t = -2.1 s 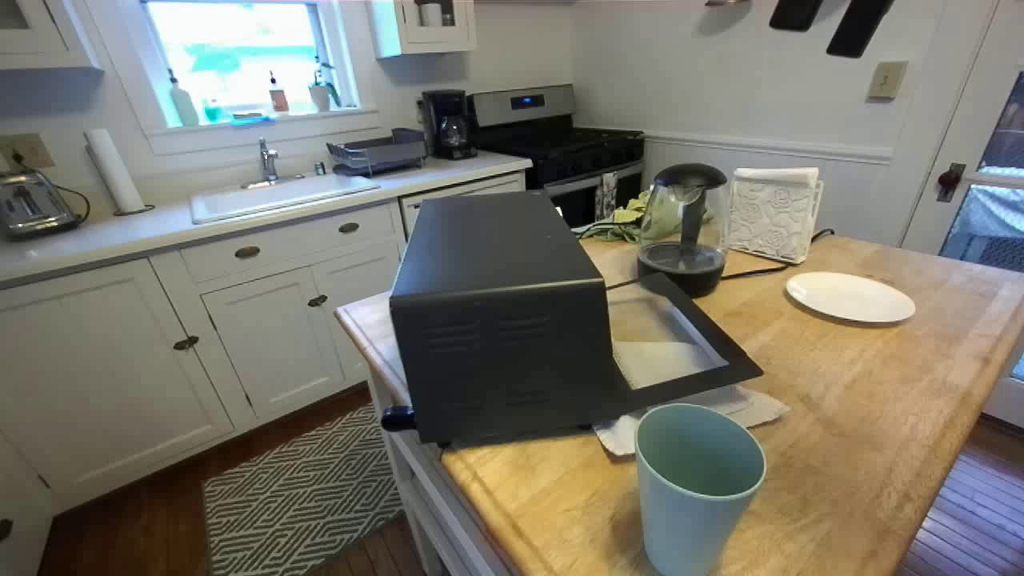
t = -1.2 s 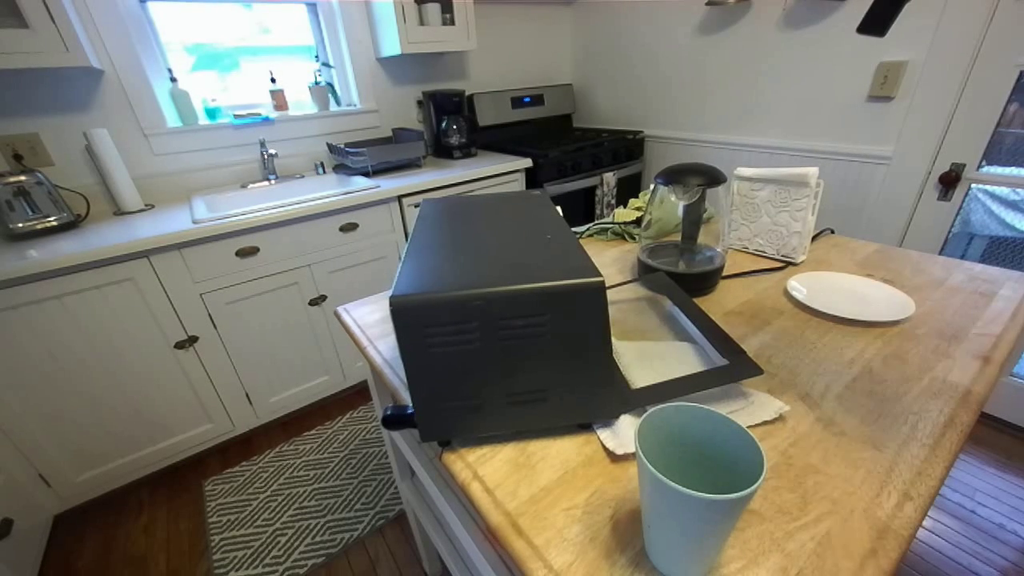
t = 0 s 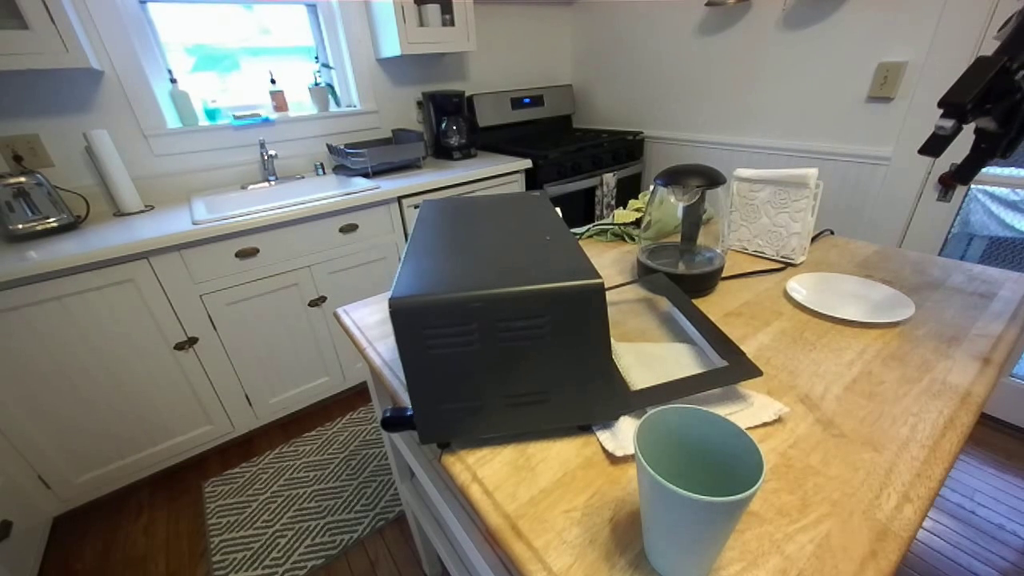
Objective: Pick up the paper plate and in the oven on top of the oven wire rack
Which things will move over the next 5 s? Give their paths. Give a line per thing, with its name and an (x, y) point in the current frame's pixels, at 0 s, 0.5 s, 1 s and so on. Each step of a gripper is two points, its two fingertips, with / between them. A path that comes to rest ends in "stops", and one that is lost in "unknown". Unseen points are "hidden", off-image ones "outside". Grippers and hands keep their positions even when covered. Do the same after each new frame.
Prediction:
gripper: (956, 185)/(928, 161) (943, 202)/(913, 181) (943, 207)/(913, 186) (937, 236)/(904, 217) (913, 257)/(884, 242) (905, 271)/(877, 256) (885, 291)/(862, 274) (883, 293)/(864, 275) (881, 296)/(864, 276) (876, 300)/(862, 282) (869, 300)/(860, 289)

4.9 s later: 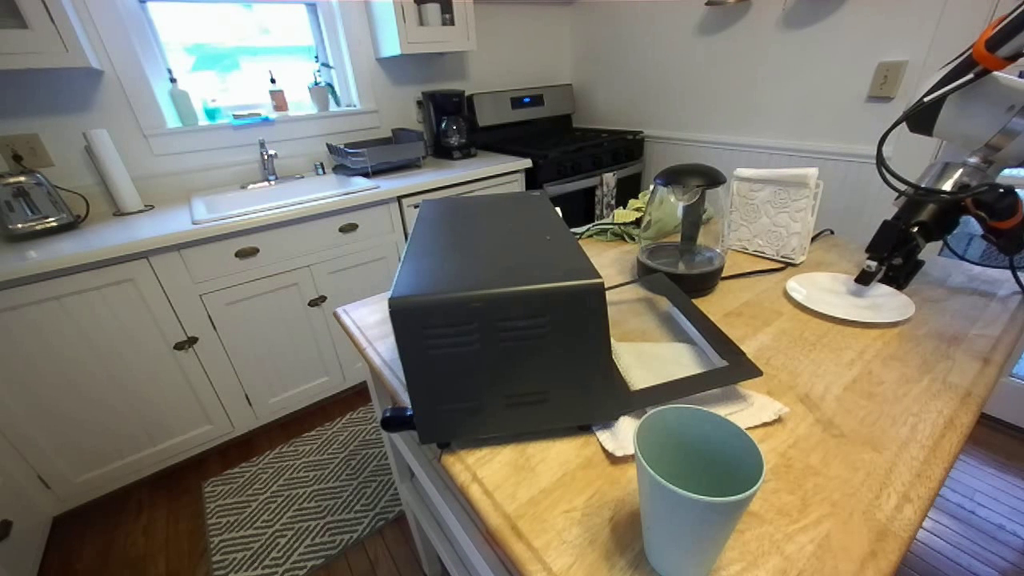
white paper plate: (850, 298) (837, 301) (840, 301) (863, 288) (854, 282) (818, 284) (766, 291) (741, 294) (742, 294) (730, 300) (703, 311)
gripper: (872, 300)/(861, 286) (864, 298)/(862, 295) (867, 290)/(866, 288) (886, 283)/(886, 280) (881, 279)/(880, 275) (831, 277)/(831, 274) (778, 281)/(777, 277) (771, 289)/(771, 285) (772, 289)/(771, 285) (772, 290)/(771, 286) (739, 302)/(738, 298)

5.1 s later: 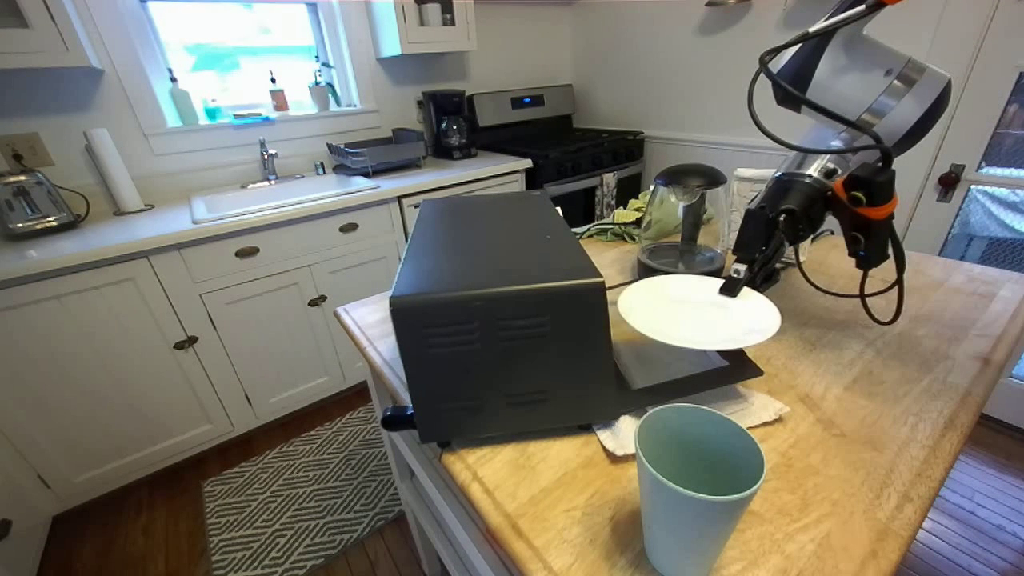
white paper plate: (699, 312) (628, 293) (578, 291) (554, 297) hidden hidden hidden hidden hidden hidden hidden
gripper: (730, 301)/(729, 298) (664, 279)/(662, 276) (622, 287)/(620, 283) (599, 292)/(596, 289) (577, 301)/(574, 298) (566, 306)/(558, 296) (573, 304)/(550, 273) (586, 306)/(556, 264) (587, 302)/(558, 257) (594, 297)/(567, 249) (600, 289)/(574, 241)

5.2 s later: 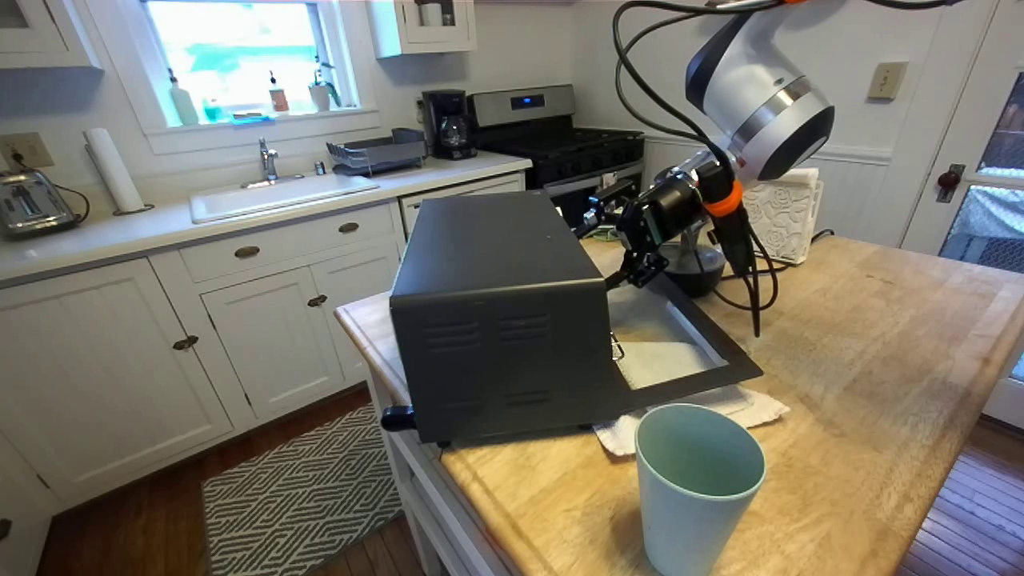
gripper: (602, 288)/(576, 241) (601, 288)/(577, 247) (604, 276)/(593, 259) (608, 277)/(608, 277) (605, 295)/(604, 295) (597, 299)/(597, 299) (591, 299)/(591, 299) (587, 300)/(587, 299) (578, 309)/(578, 309) (571, 315)/(571, 315) (567, 321)/(567, 321)

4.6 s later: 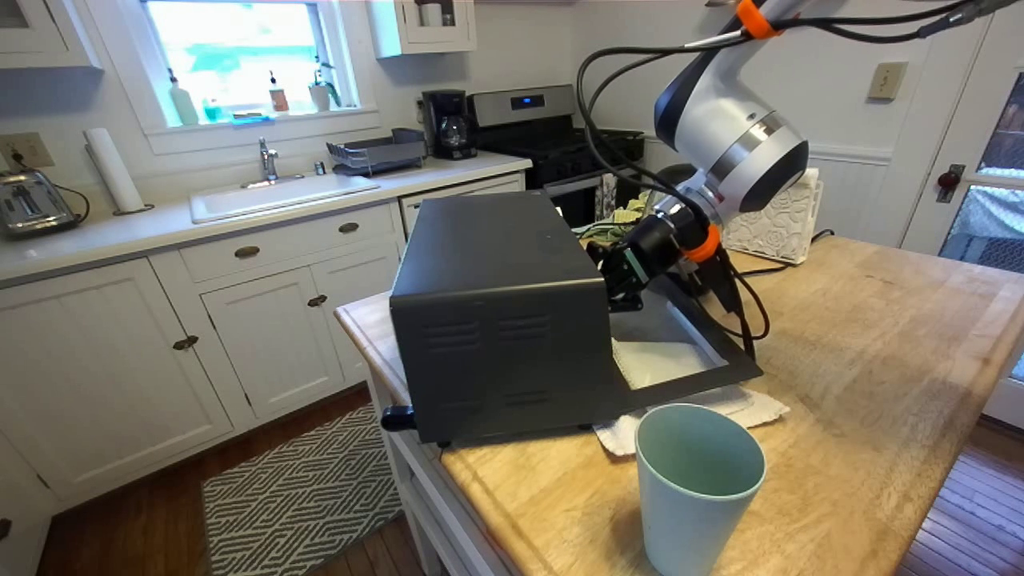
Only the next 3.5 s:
gripper: (570, 316)/(570, 315) (567, 322)/(566, 321) (564, 321)/(564, 321) (564, 321)/(564, 321) (573, 317)/(572, 317) (585, 316)/(585, 315) (638, 281)/(632, 273) (753, 207)/(746, 190)

